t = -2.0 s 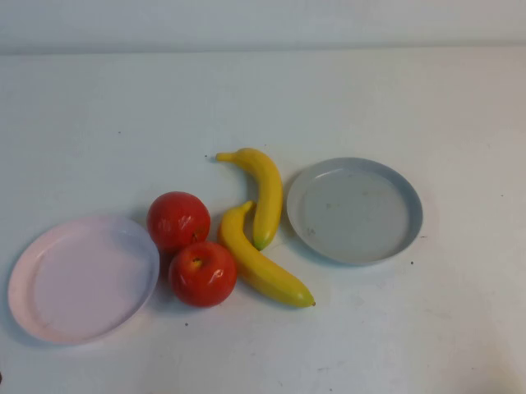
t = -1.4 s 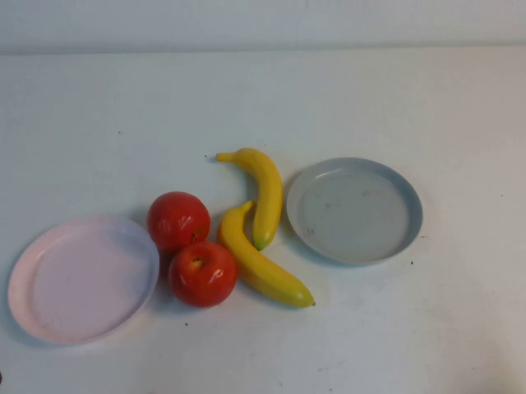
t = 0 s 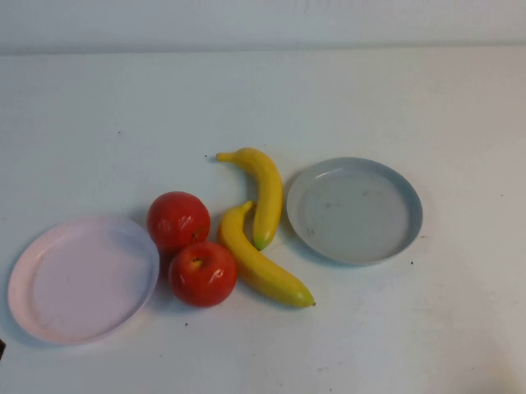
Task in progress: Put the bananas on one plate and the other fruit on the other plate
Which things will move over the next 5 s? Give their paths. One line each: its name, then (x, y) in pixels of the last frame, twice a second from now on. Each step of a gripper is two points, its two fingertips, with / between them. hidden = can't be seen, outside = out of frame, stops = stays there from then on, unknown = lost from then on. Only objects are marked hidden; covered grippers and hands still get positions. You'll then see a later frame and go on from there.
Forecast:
red apple: (203, 273) (203, 273) (203, 273) (203, 273) (203, 273) (202, 271) (197, 272) (174, 269) (112, 231) (95, 244) (87, 252)
robot's left gripper: outside (15, 329)/(15, 329) (137, 263)/(137, 263) (184, 235)/(218, 270) (177, 238)/(214, 277) (186, 245)/(221, 282) (185, 249)/(220, 281) (168, 238)/(208, 265) (74, 213)/(121, 232) (61, 232)/(113, 249) (77, 204)/(130, 218)

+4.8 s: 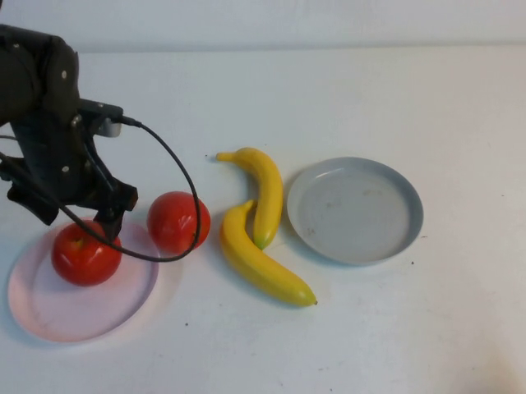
red apple: (178, 222) (178, 222) (178, 222) (179, 222) (176, 219) (163, 200) (135, 217) (102, 264) (69, 310) stops
robot's left gripper: (58, 220)/(113, 234) (151, 195)/(192, 221) (162, 190)/(200, 218) (162, 203)/(197, 232) (162, 205)/(196, 229) (149, 178)/(188, 200) (106, 197)/(157, 220) (26, 316)/(84, 334) (40, 298)/(92, 310) (32, 271)/(94, 280) outside/(21, 251)

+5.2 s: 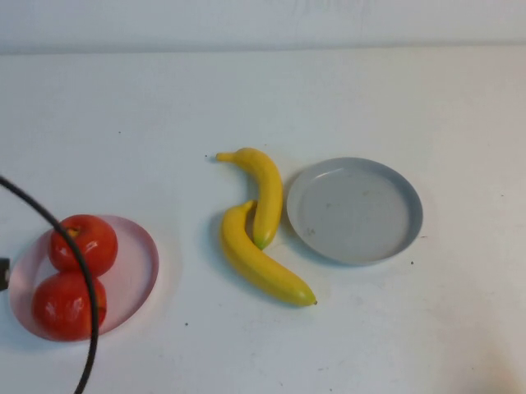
robot's right gripper: outside outside outside outside outside outside outside outside outside (485, 294)/(485, 294) (294, 282)/(313, 262)

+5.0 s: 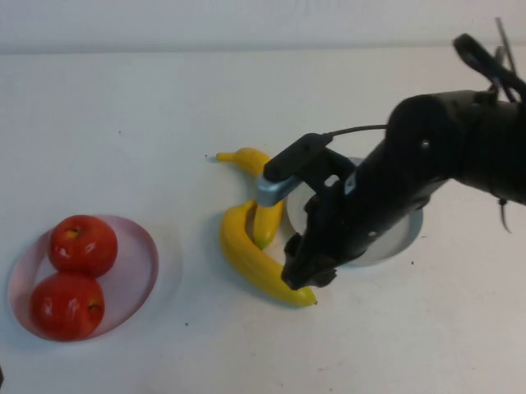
yellow banana: (260, 262) (260, 262) (259, 260) (328, 195) (378, 189) (383, 202) stops
yellow banana: (263, 189) (263, 189) (263, 189) (263, 189) (263, 189) (263, 189) (264, 187) (266, 183) (268, 179) (283, 181) (317, 194)
robot's right gripper: (294, 282)/(313, 262) (256, 283)/(280, 255) (260, 290)/(273, 272) (277, 211)/(298, 196) (365, 220)/(388, 213) (371, 225)/(400, 217) (293, 166)/(323, 154) (242, 180)/(277, 162) (251, 189)/(270, 178) (281, 149)/(303, 140) (324, 192)/(347, 186)

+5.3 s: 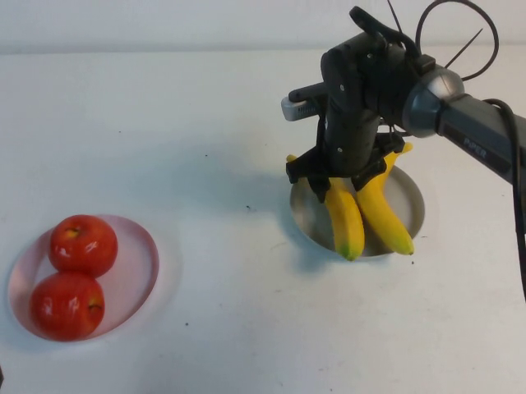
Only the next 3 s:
robot's right gripper: (324, 194)/(355, 185) (290, 156)/(299, 154) (298, 133)/(298, 132) (428, 188)/(428, 188) outside outside outside

